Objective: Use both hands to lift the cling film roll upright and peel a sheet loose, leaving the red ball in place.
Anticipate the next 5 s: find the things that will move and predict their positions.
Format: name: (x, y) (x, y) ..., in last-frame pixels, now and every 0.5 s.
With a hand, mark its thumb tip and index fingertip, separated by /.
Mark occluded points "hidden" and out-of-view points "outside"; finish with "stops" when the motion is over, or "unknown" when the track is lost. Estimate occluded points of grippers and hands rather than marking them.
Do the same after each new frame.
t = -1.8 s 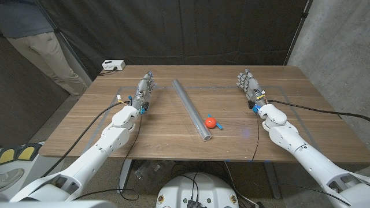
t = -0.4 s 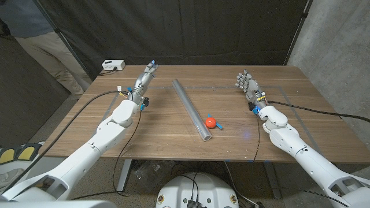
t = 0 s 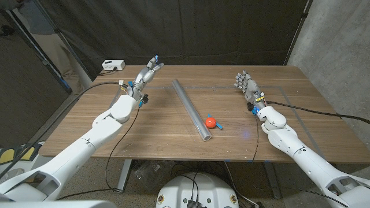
left robot hand: (163, 64)/(157, 56) (169, 65)/(163, 54) (175, 68)/(170, 53) (178, 73)/(176, 55) (179, 78)/(181, 59) (180, 82)/(184, 65) (182, 86)/(188, 72) (183, 90)/(190, 77) (185, 95)/(192, 83) (186, 100)/(194, 88) (187, 104)/(194, 93)

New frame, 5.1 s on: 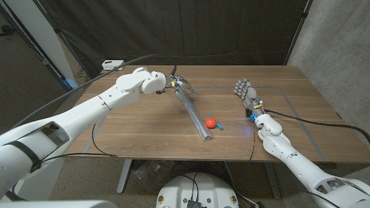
cling film roll: (191, 109) (191, 109) (191, 109) (192, 109) (193, 108) (193, 109) (190, 108) (191, 106) (193, 101) (195, 95) (197, 88)
red ball with blue stick: (211, 122) (211, 122) (211, 122) (212, 122) (214, 121) (218, 118) (234, 102) (237, 100) stops
left robot hand: (187, 105)/(194, 95) (187, 108)/(196, 99) (187, 112)/(197, 104) (188, 114)/(195, 106) (188, 114)/(194, 108) (188, 114)/(193, 109) (188, 113)/(191, 109) (189, 110)/(191, 107) (192, 106)/(193, 106) (198, 99)/(198, 101) (201, 91)/(202, 93)

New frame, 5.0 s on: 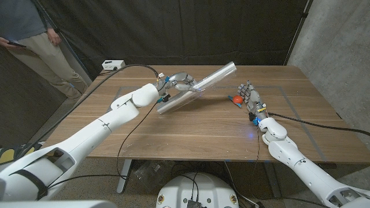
cling film roll: (197, 88) (198, 82) (200, 77) stops
left robot hand: (201, 91)/(202, 93) (201, 84)/(204, 88) (202, 79)/(205, 84) (203, 76)/(207, 80) (201, 73)/(207, 78) (198, 72)/(205, 75) (196, 70)/(204, 73) (195, 70)/(203, 72) stops
right robot hand: (248, 81)/(241, 84) (247, 80)/(240, 84) (247, 79)/(240, 83) (246, 78)/(239, 82) (244, 77)/(238, 81) (243, 75)/(238, 79) (243, 73)/(237, 78) (239, 71)/(234, 76) (234, 69)/(230, 72) (228, 68)/(224, 68) (223, 66)/(219, 64)

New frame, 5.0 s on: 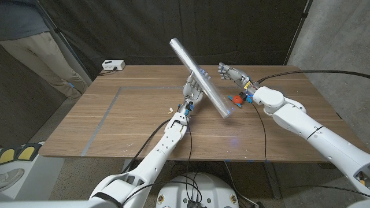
cling film roll: (200, 77) (198, 78) (197, 80) (197, 81) (196, 82) (195, 83) stops
left robot hand: (193, 70)/(202, 71) (191, 70)/(201, 70) (190, 70)/(200, 70) (190, 71)/(199, 71) (189, 72)/(199, 72) stops
right robot hand: (223, 66)/(219, 64) (218, 66)/(213, 63) (210, 67)/(205, 64) (203, 68)/(201, 69) (199, 71)/(201, 74) (196, 73)/(201, 76) (195, 76)/(200, 78) (194, 80)/(200, 80) (193, 81)/(198, 81) stops

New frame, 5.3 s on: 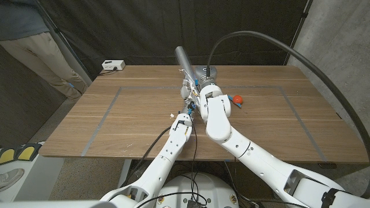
cling film roll: (193, 84) (193, 84) (190, 85) (186, 86) (183, 85) (182, 85) (179, 84) (176, 83) (180, 80) (188, 76) (188, 79)
left robot hand: (185, 72)/(196, 74) (185, 72)/(196, 73) (183, 75)/(195, 73) (178, 77)/(196, 73) (179, 76)/(197, 72) (181, 76)/(199, 73) stops
right robot hand: (190, 83)/(195, 81) (191, 82)/(195, 81) (196, 79)/(199, 78) (198, 75)/(201, 75) (198, 74)/(202, 74) (195, 68)/(201, 70) (186, 62)/(197, 66) (187, 69)/(196, 68) (192, 77)/(197, 75) (192, 78)/(196, 76) (193, 74)/(196, 72)

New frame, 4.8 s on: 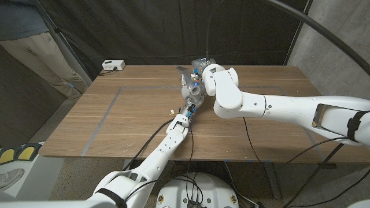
right robot hand: (192, 76)/(195, 73) (193, 72)/(197, 70) (195, 67)/(199, 65) (196, 63)/(200, 61) (198, 58)/(202, 57) (199, 53)/(203, 51) (198, 45)/(203, 44) (199, 39)/(203, 37) (198, 32)/(203, 30) (198, 24)/(203, 23) (199, 20)/(204, 18)

